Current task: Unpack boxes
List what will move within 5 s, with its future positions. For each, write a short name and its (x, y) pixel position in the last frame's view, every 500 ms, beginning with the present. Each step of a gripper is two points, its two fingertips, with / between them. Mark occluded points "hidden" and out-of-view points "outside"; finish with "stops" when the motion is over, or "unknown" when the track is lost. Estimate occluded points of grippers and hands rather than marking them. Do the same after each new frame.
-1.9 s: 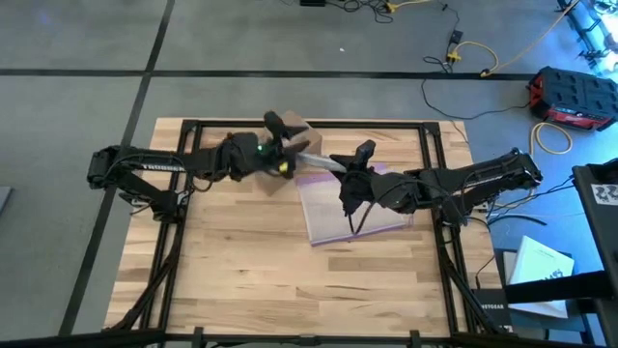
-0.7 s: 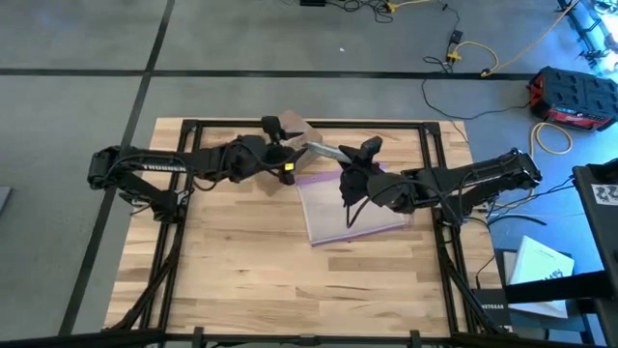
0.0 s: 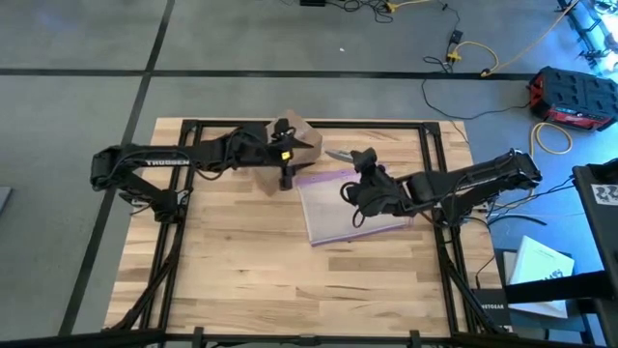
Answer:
silver utility knife: (347, 158) (336, 164) (331, 166) (330, 166) (330, 161) (329, 162) (328, 162) (327, 161) (326, 169) stops
robot's left gripper: (314, 147)/(315, 162) (325, 156)/(325, 171) (328, 161)/(327, 172) (327, 165)/(327, 169) (327, 159)/(326, 173) (327, 163)/(326, 168) (324, 155)/(324, 159) (320, 154)/(319, 158) (323, 165)/(322, 169) stops
robot's right gripper: (354, 158)/(352, 154) (340, 165)/(338, 160) (337, 164)/(335, 159) (338, 163)/(336, 158) (337, 161)/(336, 155) (337, 161)/(336, 156) (334, 167)/(336, 153) (321, 193)/(326, 170) (322, 179)/(326, 159) (325, 174)/(326, 170) (323, 174)/(324, 162)

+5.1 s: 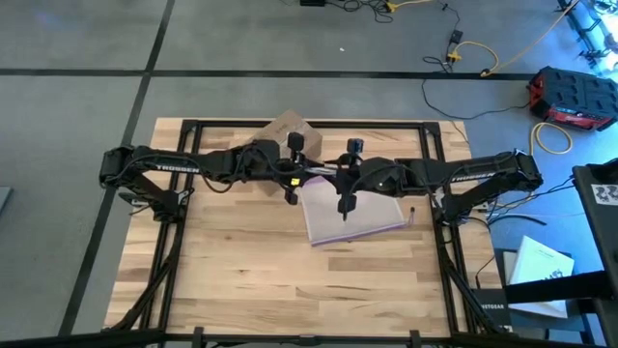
robot's left gripper: (324, 167)/(323, 171) (324, 166)/(323, 170) (324, 157)/(323, 169) (318, 152)/(317, 160) (320, 158)/(319, 165) (322, 161)/(321, 164) stops

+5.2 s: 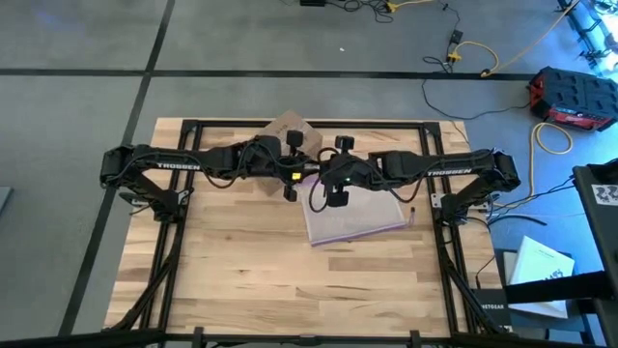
brown cardboard box: (279, 153) (279, 153) (279, 153) (279, 153) (281, 170) (280, 188) (277, 201) (277, 201) (277, 201) (278, 201) (285, 198)
translucent pouch with purple trim: (351, 204) (351, 204) (351, 204) (351, 204) (356, 218) (360, 231) (361, 233) stops
silver utility knife: (324, 167) (333, 165) (363, 159) (380, 157) (381, 155) (372, 167) (359, 197) (357, 220) (348, 224) (340, 225) (339, 220)
robot's left gripper: (321, 163)/(321, 167) (323, 155)/(322, 172) (305, 140)/(305, 156) (275, 104)/(283, 114) (288, 121)/(293, 131) (303, 166)/(302, 177) (306, 169)/(303, 184) (282, 171)/(278, 186) (281, 191)/(278, 206) (284, 192)/(282, 207) (294, 188)/(292, 202)
robot's right gripper: (321, 168)/(322, 164) (335, 158)/(335, 154) (348, 154)/(349, 152) (356, 150)/(358, 147) (358, 148)/(359, 145) (353, 168)/(354, 166) (337, 193)/(338, 192) (341, 211)/(342, 211) (325, 226)/(326, 227) (321, 212)/(322, 212) (323, 209)/(324, 210)

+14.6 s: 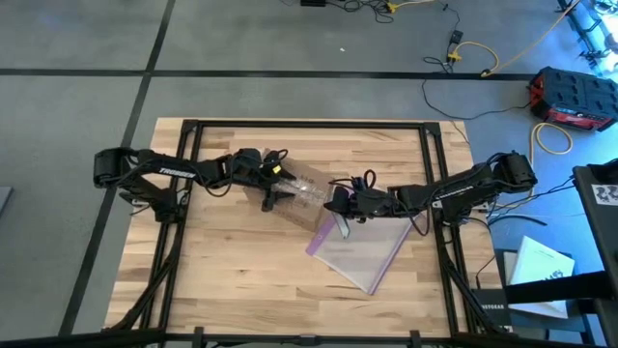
silver utility knife: (339, 217) (339, 217) (340, 217) (340, 217) (340, 217) (342, 214) (345, 212) (346, 208) (345, 204) stops
robot's left gripper: (296, 179)/(295, 193) (297, 181)/(296, 196) (296, 186)/(292, 201) (292, 205)/(284, 219) (306, 207)/(300, 221) (311, 208)/(305, 222) (315, 198)/(311, 212) (313, 196)/(308, 210) (308, 192)/(305, 207) (307, 187)/(304, 203) (296, 183)/(292, 207)
robot's right gripper: (324, 208)/(326, 208) (325, 207)/(326, 208) (325, 207)/(326, 208) (325, 207)/(326, 208) (324, 206)/(325, 207) (325, 206)/(327, 207) (333, 201)/(335, 201) (332, 193)/(334, 194) stops

